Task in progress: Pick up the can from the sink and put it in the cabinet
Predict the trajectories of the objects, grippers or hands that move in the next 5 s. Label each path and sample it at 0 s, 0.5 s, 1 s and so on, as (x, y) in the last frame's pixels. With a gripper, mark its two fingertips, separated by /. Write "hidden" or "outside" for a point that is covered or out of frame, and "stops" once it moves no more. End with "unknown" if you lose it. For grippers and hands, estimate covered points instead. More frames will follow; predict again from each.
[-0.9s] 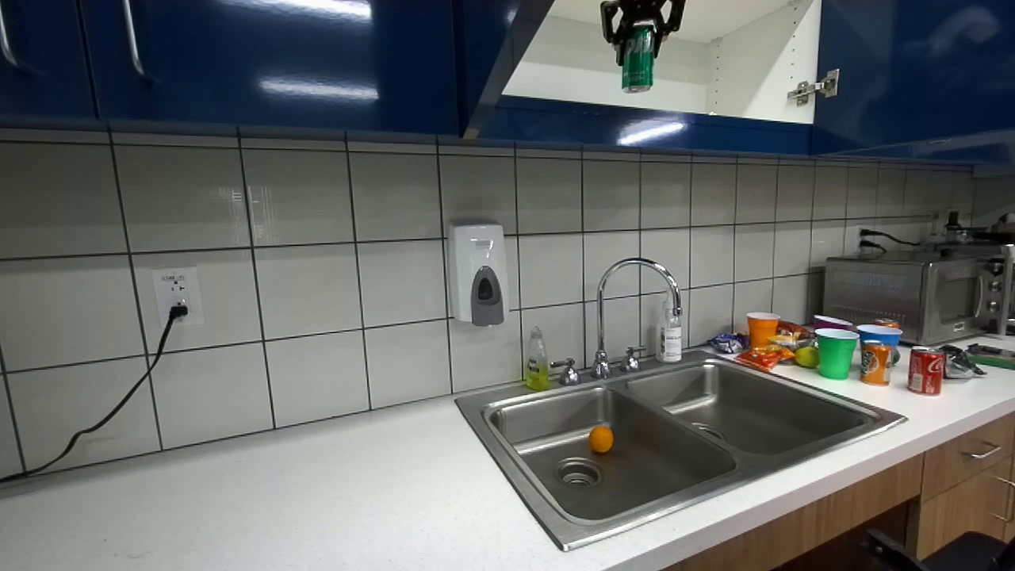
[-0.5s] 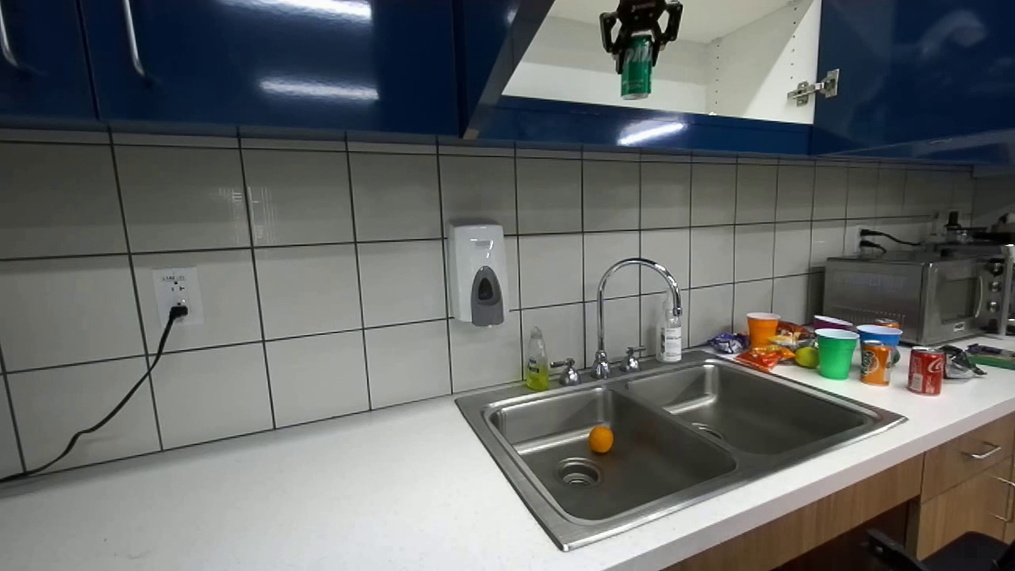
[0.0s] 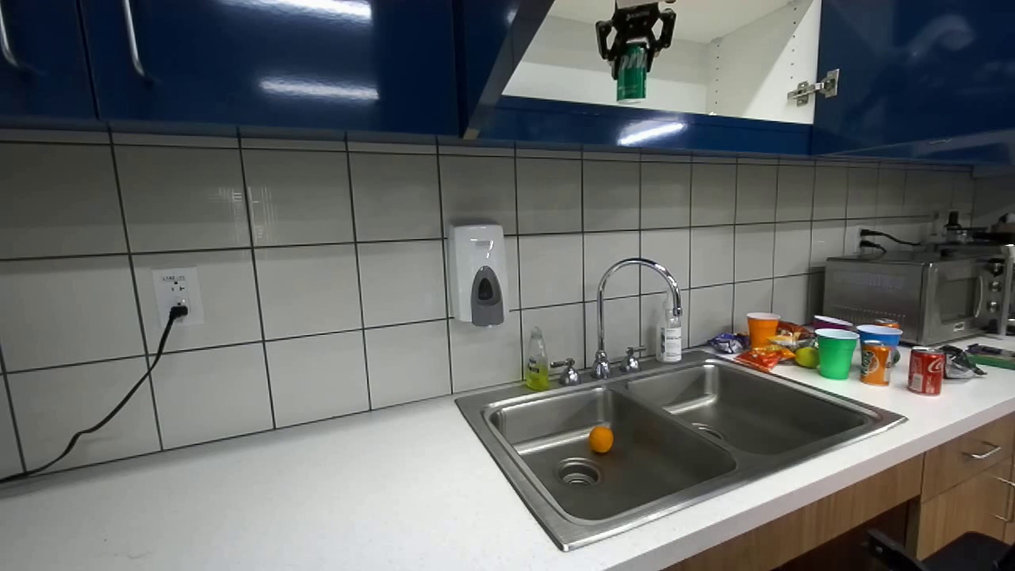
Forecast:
green soda can: (631, 71) (625, 79) (619, 86) stops
gripper: (647, 71)/(618, 77) (640, 76)/(613, 82) (633, 84)/(606, 89) (630, 88)/(603, 94) (635, 85)/(599, 92) (637, 79)/(597, 86) (634, 64)/(593, 69) (637, 49)/(594, 53) (643, 37)/(598, 41) (647, 32)/(600, 36) (654, 40)/(605, 45)

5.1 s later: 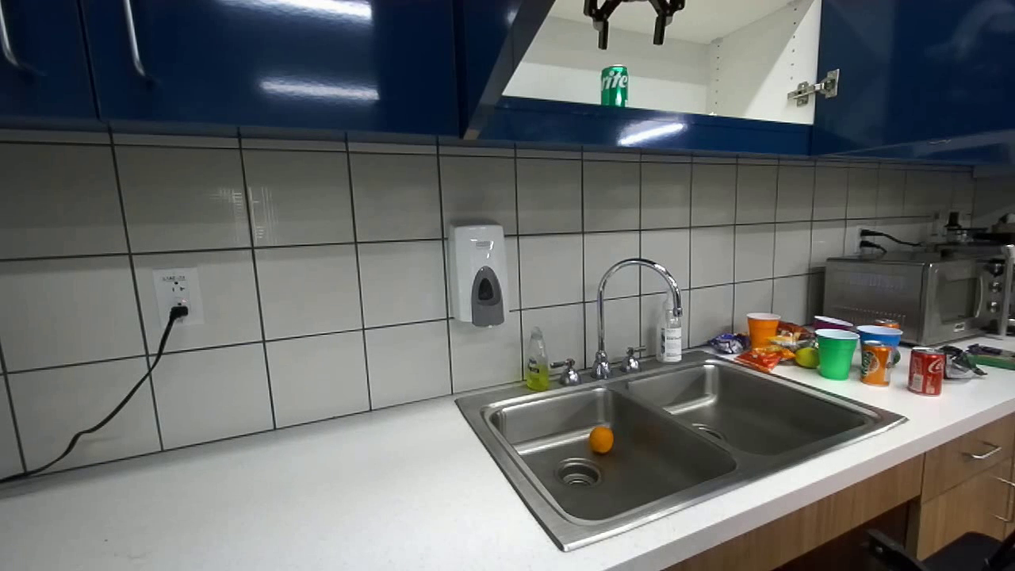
gripper: (656, 44)/(606, 49) (665, 52)/(612, 59) (663, 82)/(611, 91) (654, 133)/(604, 142) (651, 173)/(602, 183) (658, 207)/(609, 218) (667, 230)/(617, 243) (669, 238)/(619, 252) (669, 239)/(619, 252) (684, 238)/(633, 251) (695, 240)/(643, 253)

